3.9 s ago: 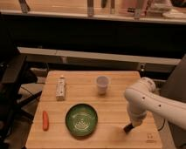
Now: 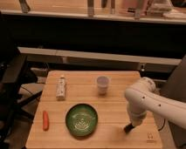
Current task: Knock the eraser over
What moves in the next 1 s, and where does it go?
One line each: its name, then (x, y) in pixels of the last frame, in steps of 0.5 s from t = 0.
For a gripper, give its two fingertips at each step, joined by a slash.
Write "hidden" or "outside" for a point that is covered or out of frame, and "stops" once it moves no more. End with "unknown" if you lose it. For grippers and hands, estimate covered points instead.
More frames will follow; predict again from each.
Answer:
black eraser: (130, 127) (130, 127) (118, 132)
robot's right gripper: (134, 124)/(133, 122) (134, 124)/(133, 122) (124, 122)/(123, 121)

